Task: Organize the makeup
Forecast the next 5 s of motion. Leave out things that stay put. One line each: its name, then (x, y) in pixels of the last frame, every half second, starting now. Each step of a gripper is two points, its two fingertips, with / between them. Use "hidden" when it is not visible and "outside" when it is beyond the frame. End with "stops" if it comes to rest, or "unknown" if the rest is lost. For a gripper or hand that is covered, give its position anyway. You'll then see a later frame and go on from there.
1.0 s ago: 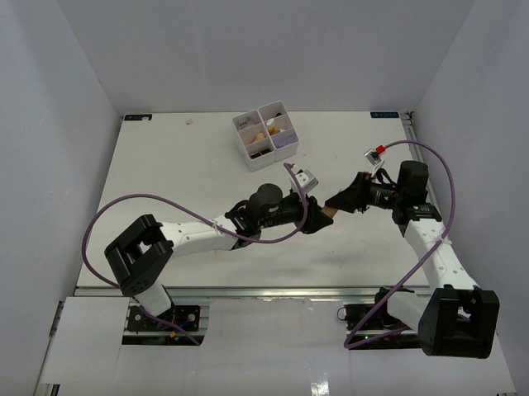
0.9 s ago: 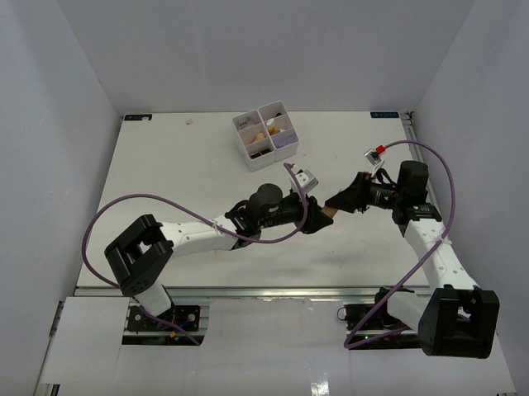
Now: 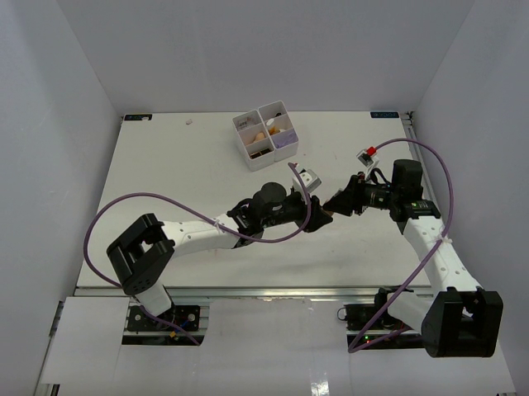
beige foundation bottle: (332, 205) (332, 206) (332, 206) (333, 200) (326, 186) (307, 162) (283, 138) (275, 117) (275, 106) (277, 109) (275, 110)
robot's left gripper: (325, 210)/(332, 218) (325, 210)/(332, 218) (313, 207)/(329, 226) (295, 211)/(313, 230) (256, 203)/(277, 224) (232, 208)/(256, 225) (213, 203)/(240, 217) (205, 203)/(234, 215) (200, 202)/(229, 213) stops
robot's right gripper: (323, 205)/(328, 202) (324, 206)/(328, 202) (326, 205)/(331, 200) (326, 201)/(331, 197) (322, 184)/(327, 180) (298, 151)/(304, 147) (271, 143)/(277, 138) (267, 105)/(275, 99) (272, 103)/(281, 98) (273, 99)/(282, 94) (271, 98)/(280, 93)

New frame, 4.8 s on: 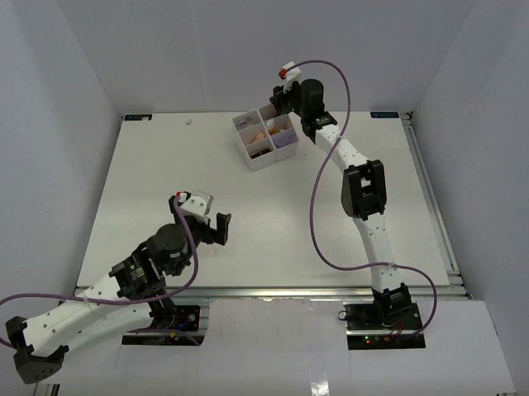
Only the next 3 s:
robot's right gripper: (271, 98)/(280, 93) (271, 98)/(280, 93) (271, 100)/(280, 95) (273, 106)/(282, 101) (272, 108)/(284, 101) (270, 110)/(289, 99) (289, 143)/(305, 127)

